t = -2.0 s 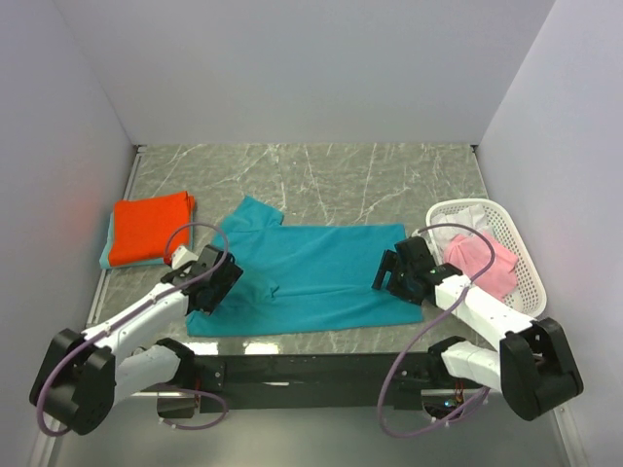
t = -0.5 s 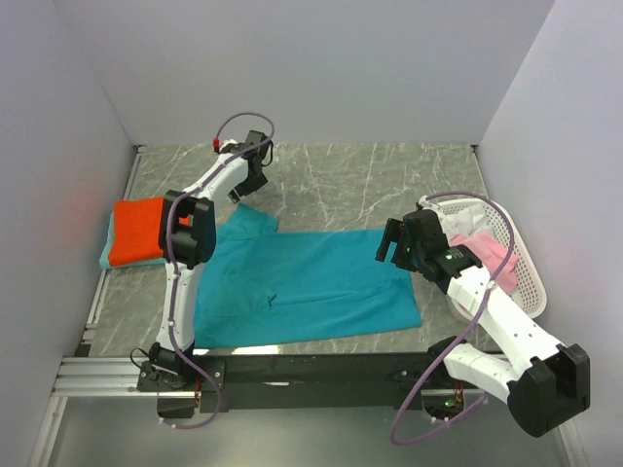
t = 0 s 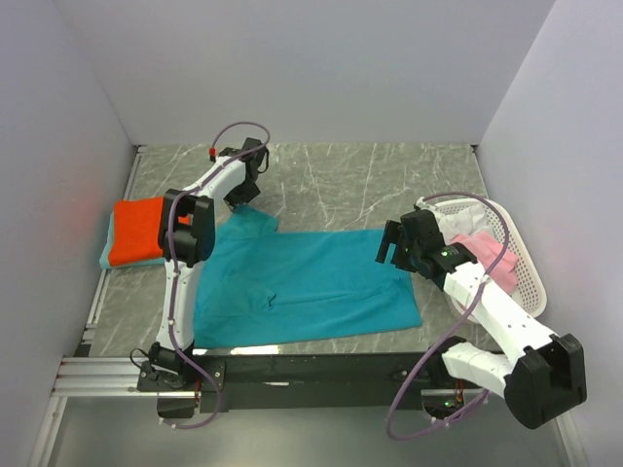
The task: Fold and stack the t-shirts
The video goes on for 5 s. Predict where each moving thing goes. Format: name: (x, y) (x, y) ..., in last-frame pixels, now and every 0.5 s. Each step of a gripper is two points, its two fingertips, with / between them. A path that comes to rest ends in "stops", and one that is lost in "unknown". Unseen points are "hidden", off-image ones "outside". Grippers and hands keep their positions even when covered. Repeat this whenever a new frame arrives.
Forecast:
teal t-shirt: (300, 281) (300, 281) (300, 281) (300, 281) (300, 281) (300, 281) (300, 284) (300, 287) (302, 294) (303, 299) (304, 303)
robot's left gripper: (232, 211)/(246, 203) (238, 209)/(239, 209) (235, 208)/(235, 208) (235, 215)/(236, 215) (235, 212)/(235, 212) (234, 214)/(234, 214) (230, 219)/(230, 219) (226, 233)/(226, 233) (221, 256)/(221, 256) (219, 276)/(219, 276) (220, 299)/(220, 299)
robot's right gripper: (380, 254)/(410, 263) (381, 253)/(411, 262) (373, 210)/(400, 220) (380, 216)/(402, 224) (384, 222)/(402, 229) (392, 228)/(395, 229) (393, 229)/(393, 229) (393, 230)/(393, 230) (398, 236)/(398, 236) (399, 241)/(399, 241) (400, 257)/(400, 257)

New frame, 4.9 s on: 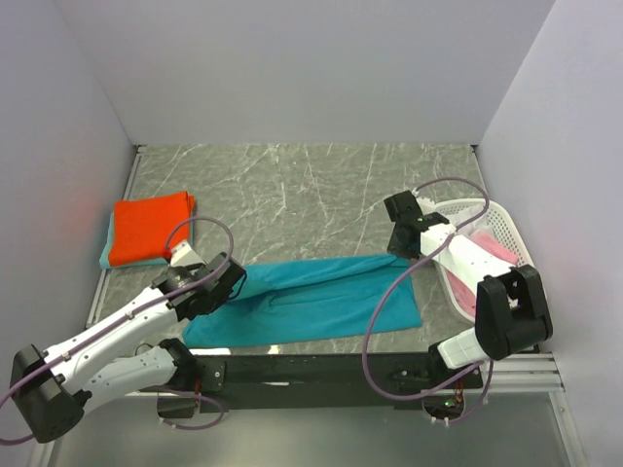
teal t-shirt: (304, 303) (304, 303) (304, 303) (304, 303) (305, 305) (305, 306) (307, 299) (310, 281) (303, 276) (302, 272) (304, 266)
robot's left gripper: (218, 295)/(218, 295) (221, 324)/(243, 309) (230, 302)/(261, 284) (265, 308)/(296, 297) (265, 322)/(299, 314) (229, 303)/(258, 283) (228, 294)/(253, 273) (256, 222)/(279, 204) (294, 191)/(318, 177) (295, 189)/(318, 174) (305, 181)/(327, 166)
robot's right gripper: (400, 253)/(400, 253) (394, 260)/(413, 267) (381, 264)/(405, 271) (382, 266)/(406, 273) (382, 268)/(406, 274) (353, 272)/(378, 273) (338, 261)/(364, 264) (337, 284)/(362, 285) (297, 332)/(321, 324) (310, 334)/(337, 325) (317, 328)/(345, 320)

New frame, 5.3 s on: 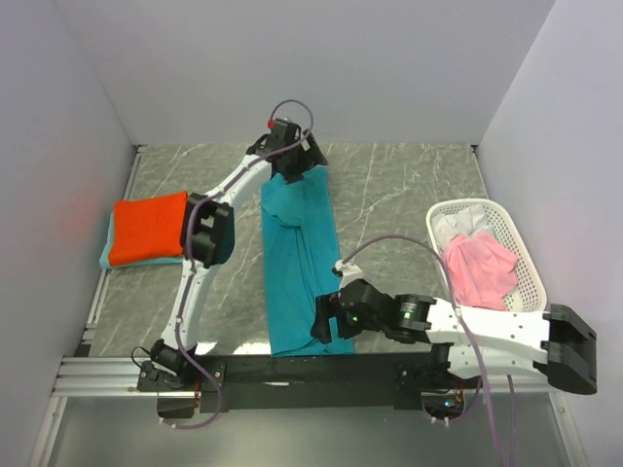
teal t-shirt: (305, 263) (305, 263) (305, 263) (305, 263) (305, 263) (305, 263) (305, 263) (305, 263) (304, 256) (301, 241) (301, 232)
robot's left gripper: (305, 177)/(328, 163) (261, 222)/(289, 210) (243, 297)/(271, 282) (248, 315)/(277, 302) (250, 328)/(280, 315) (259, 343)/(281, 335) (270, 351)/(279, 347) (275, 352)/(275, 352) (279, 340)/(279, 340) (279, 290)/(279, 290) (272, 253)/(272, 253)
robot's right gripper: (311, 332)/(337, 323) (321, 340)/(329, 337) (320, 341)/(320, 341) (321, 339)/(321, 339) (310, 344)/(321, 340) (321, 333)/(342, 328) (332, 344)/(351, 342) (335, 351)/(344, 350) (340, 336)/(340, 336) (331, 280)/(331, 280) (325, 245)/(325, 245)

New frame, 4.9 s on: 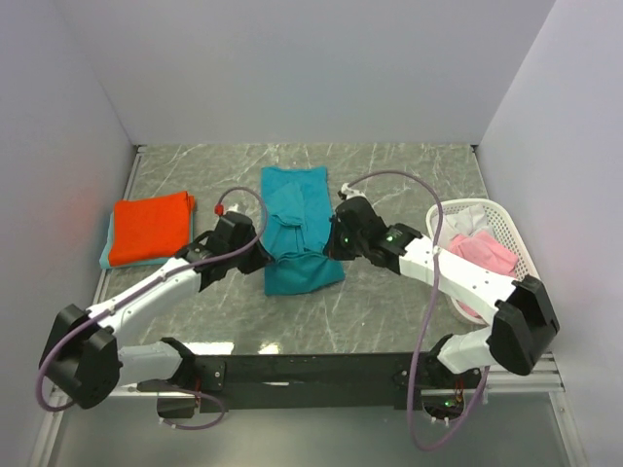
robot's left gripper: (272, 260)/(273, 260) (269, 234)/(269, 234) (268, 236)/(268, 236) (269, 236)/(272, 235) (255, 226)/(282, 213) (245, 277)/(271, 262) (247, 286)/(266, 274) (263, 282)/(265, 280) (263, 285)/(264, 285) stops
robot's right gripper: (326, 251)/(326, 251) (324, 233)/(324, 233) (323, 226)/(323, 226) (327, 229)/(327, 229) (318, 223)/(337, 225) (313, 258)/(338, 258) (321, 271)/(347, 272) (326, 268)/(352, 270) (327, 272)/(350, 273) (328, 279)/(339, 280) (332, 283)/(332, 283)

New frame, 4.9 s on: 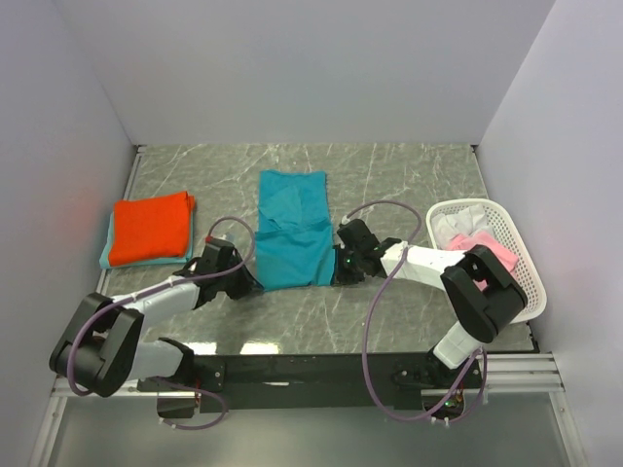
teal t-shirt: (294, 232) (293, 238) (301, 253) (303, 266) (302, 270) (301, 267) (300, 263) (302, 259) (304, 254) stops
robot's left gripper: (262, 287)/(262, 287) (258, 295)/(258, 295) (255, 290)/(255, 290) (250, 284)/(250, 284) (250, 276)/(251, 276) (251, 248)/(251, 248) (256, 230)/(256, 230) (263, 219)/(263, 219) (270, 219)/(271, 219) (257, 223)/(282, 211) (266, 224)/(293, 213)
robot's right gripper: (332, 283)/(332, 283) (333, 292)/(333, 292) (336, 303)/(336, 303) (340, 320)/(340, 320) (342, 308)/(342, 308) (347, 269)/(347, 269) (346, 255)/(346, 255) (348, 243)/(348, 243) (349, 238)/(349, 238) (338, 228)/(352, 232) (325, 235)/(344, 237)

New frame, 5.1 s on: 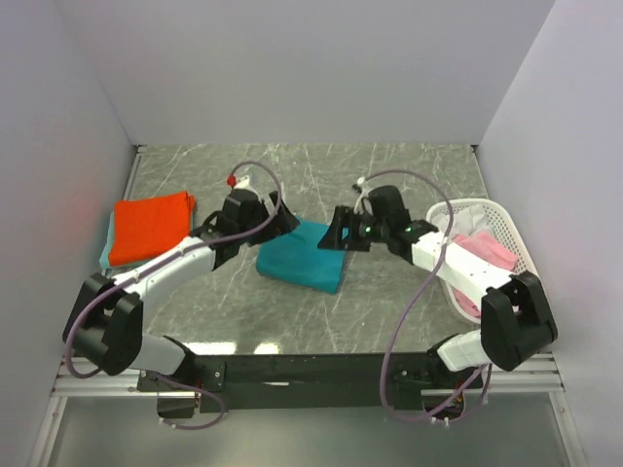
teal t-shirt: (303, 254) (302, 255) (301, 255) (301, 255) (301, 255) (301, 255) (302, 255) (296, 252) (264, 243) (225, 225) (192, 208)
robot's left gripper: (270, 231)/(297, 221) (269, 270)/(294, 258) (263, 272)/(288, 260) (234, 249)/(261, 237) (239, 255)/(268, 244) (250, 257)/(277, 248) (266, 251)/(285, 247) (265, 247)/(265, 247) (227, 227)/(228, 227) (191, 209)/(192, 209) (178, 187)/(179, 187)
robot's right gripper: (318, 245)/(337, 247) (313, 280)/(331, 282) (321, 278)/(340, 281) (364, 249)/(389, 252) (376, 262)/(404, 266) (375, 264)/(403, 267) (374, 267)/(402, 270) (373, 267)/(401, 269) (370, 269)/(397, 270) stops

